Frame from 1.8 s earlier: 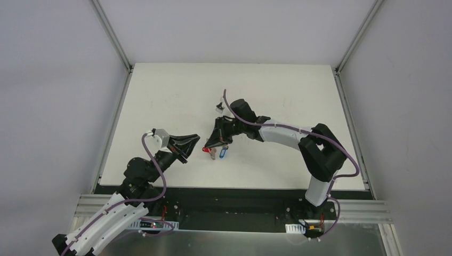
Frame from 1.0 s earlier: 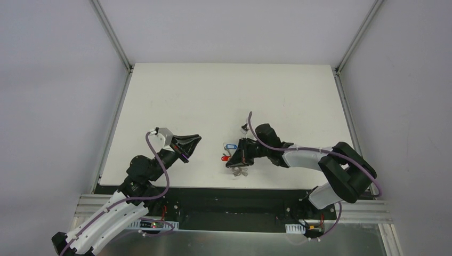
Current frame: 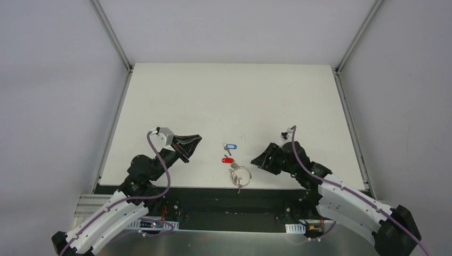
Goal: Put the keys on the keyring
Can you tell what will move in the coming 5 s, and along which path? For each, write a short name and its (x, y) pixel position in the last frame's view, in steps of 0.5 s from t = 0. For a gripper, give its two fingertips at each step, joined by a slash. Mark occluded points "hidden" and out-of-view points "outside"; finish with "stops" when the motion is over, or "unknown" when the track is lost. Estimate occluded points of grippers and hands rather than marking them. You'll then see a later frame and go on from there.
large keyring with keys and red tag: (239, 174) (239, 174) (242, 172) (244, 171) (244, 171) (244, 171) (244, 171) (244, 171) (244, 171) (245, 168) (246, 163)
robot's right gripper: (252, 162)/(258, 165) (241, 171)/(243, 172) (245, 172)/(249, 172) (250, 143)/(255, 145) (239, 160)/(245, 160) (233, 170)/(239, 170) (227, 178)/(235, 179) (228, 174)/(235, 177) (229, 175)/(235, 178) (231, 176)/(238, 179) (248, 170)/(255, 174)

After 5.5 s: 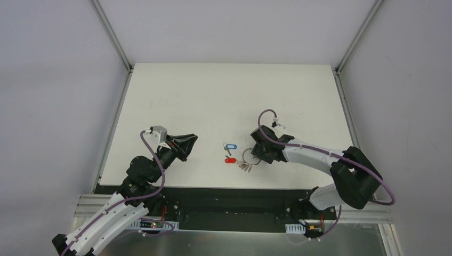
large keyring with keys and red tag: (247, 159) (247, 161) (247, 163) (247, 163) (247, 163) (247, 163) (244, 165) (237, 173) (230, 177) (225, 177) (222, 176)
robot's left gripper: (194, 134)/(196, 135) (194, 134)/(196, 135) (194, 134)/(196, 135) (194, 134)/(196, 135) (194, 134)/(196, 135) (194, 134)/(196, 135) (208, 139)/(209, 141) (219, 147)/(221, 152) (226, 159)/(226, 168) (226, 163)/(226, 174) (227, 165)/(227, 174)
robot's right gripper: (254, 153)/(262, 157) (248, 165)/(257, 167) (247, 172)/(255, 174) (249, 171)/(255, 173) (251, 170)/(255, 171) (252, 171)/(252, 171) (249, 163)/(249, 163) (245, 169)/(245, 169) (237, 171)/(237, 171) (229, 175)/(229, 175) (224, 173)/(224, 173)

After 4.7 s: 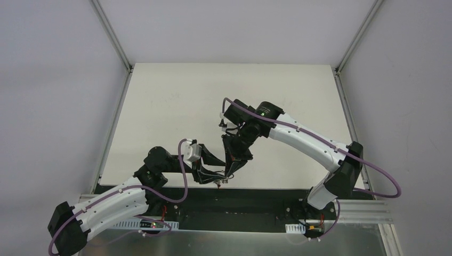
large keyring with keys and red tag: (224, 178) (221, 177) (218, 177) (218, 171) (213, 160) stops
robot's left gripper: (227, 164)/(226, 175) (227, 169)/(226, 171) (225, 170)/(225, 172) (223, 163)/(224, 165) (217, 151)/(218, 152) (213, 145)/(214, 145) (213, 145)/(214, 146) (213, 145)/(214, 146) (213, 146)/(214, 147) stops
robot's right gripper: (227, 175)/(227, 175) (223, 172)/(223, 172) (223, 172)/(223, 172) (219, 155)/(236, 154) (234, 141)/(252, 140) (216, 141)/(222, 140) (209, 143)/(213, 143) (208, 143)/(211, 143) stops

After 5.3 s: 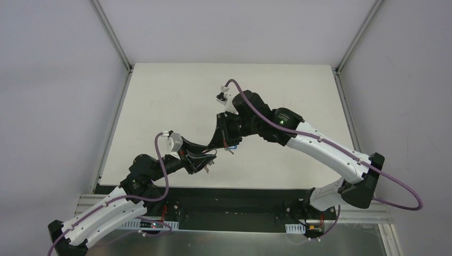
large keyring with keys and red tag: (210, 159) (216, 159) (220, 157) (219, 158) (218, 158) (218, 159) (218, 159) (218, 158) stops
robot's right gripper: (210, 146)/(210, 146) (221, 149)/(221, 149) (222, 147)/(222, 147) (219, 147)/(219, 147) stops

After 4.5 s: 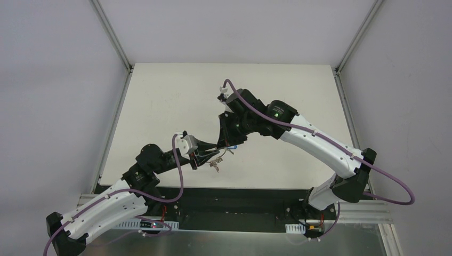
large keyring with keys and red tag: (218, 158) (217, 155) (213, 153) (205, 145) (200, 142) (201, 142) (201, 145) stops
robot's left gripper: (217, 145)/(219, 150) (217, 145)/(217, 146) (213, 143)/(214, 143) (204, 134)/(205, 134) (199, 130)/(200, 131) (199, 131)/(200, 131) (200, 132)/(201, 133) (200, 133)/(201, 133) (200, 133)/(201, 134) (200, 134)/(201, 134) (202, 135)/(204, 137)
robot's right gripper: (218, 146)/(218, 146) (218, 145)/(218, 145) (217, 141)/(229, 138) (230, 129)/(238, 130) (214, 128)/(218, 127) (200, 125)/(204, 123) (197, 131)/(200, 130) (198, 130)/(200, 129) (198, 130)/(199, 129) stops

